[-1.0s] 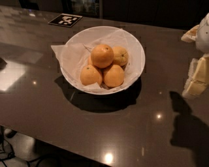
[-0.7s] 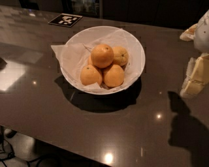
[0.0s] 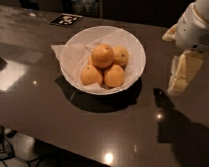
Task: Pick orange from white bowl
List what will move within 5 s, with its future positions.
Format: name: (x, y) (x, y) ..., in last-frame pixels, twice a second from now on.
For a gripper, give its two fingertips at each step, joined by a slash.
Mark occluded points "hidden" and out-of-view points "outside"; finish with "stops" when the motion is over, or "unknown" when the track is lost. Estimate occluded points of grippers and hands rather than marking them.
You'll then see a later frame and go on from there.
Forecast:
robot gripper: (173, 94)/(163, 39) (167, 92)/(156, 39) (154, 88)/(148, 38) (136, 84)/(133, 36) (126, 81)/(123, 34) (118, 78)/(116, 34) (115, 76)/(114, 34) (112, 73)/(112, 35) (110, 71)/(109, 37) (107, 72)/(106, 38) (105, 73)/(104, 41)

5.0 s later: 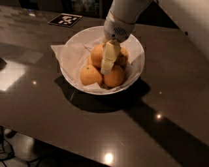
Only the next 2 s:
orange: (102, 56) (102, 56) (102, 53) (103, 49) (103, 45)
robot gripper: (105, 73)/(104, 41) (104, 69)/(104, 44) (103, 65)/(105, 42) (104, 62)/(106, 37) (104, 58)/(106, 33)

